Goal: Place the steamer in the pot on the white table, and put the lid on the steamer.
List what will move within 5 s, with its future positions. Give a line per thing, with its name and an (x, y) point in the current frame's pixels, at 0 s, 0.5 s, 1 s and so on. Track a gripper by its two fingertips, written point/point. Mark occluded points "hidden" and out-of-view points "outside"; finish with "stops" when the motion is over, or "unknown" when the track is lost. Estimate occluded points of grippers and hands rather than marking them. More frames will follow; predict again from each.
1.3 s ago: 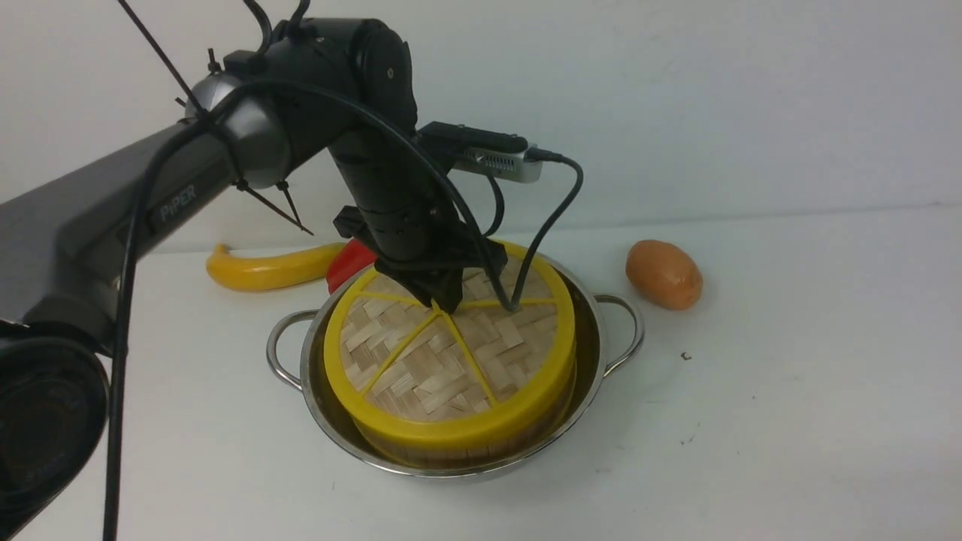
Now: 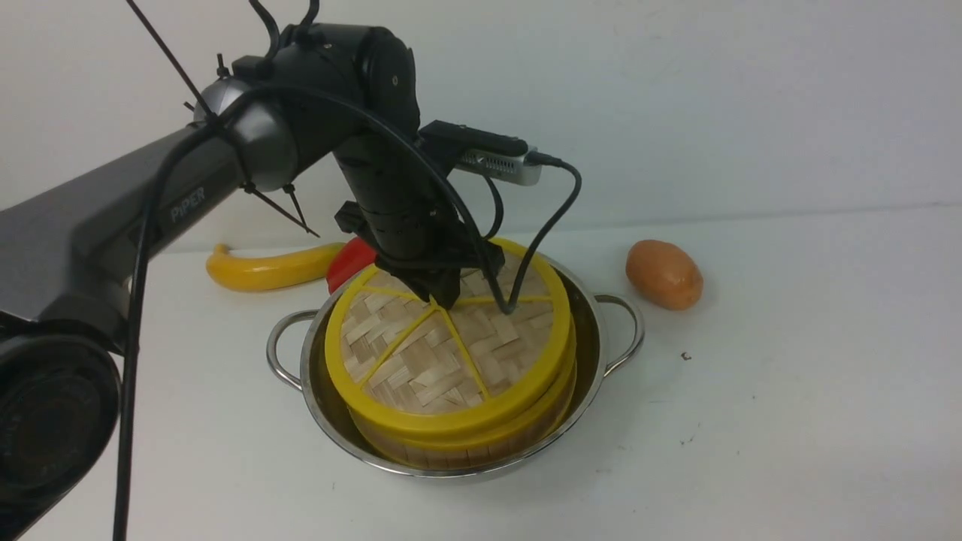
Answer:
robot's left gripper: (453, 288)/(465, 291) (463, 288)/(475, 291) (469, 285)/(482, 288) (466, 292)/(498, 301) (439, 234)/(471, 246) (385, 149)/(420, 161) (397, 154)/(433, 164) (365, 133)/(403, 143) (43, 78)/(102, 82) outside outside

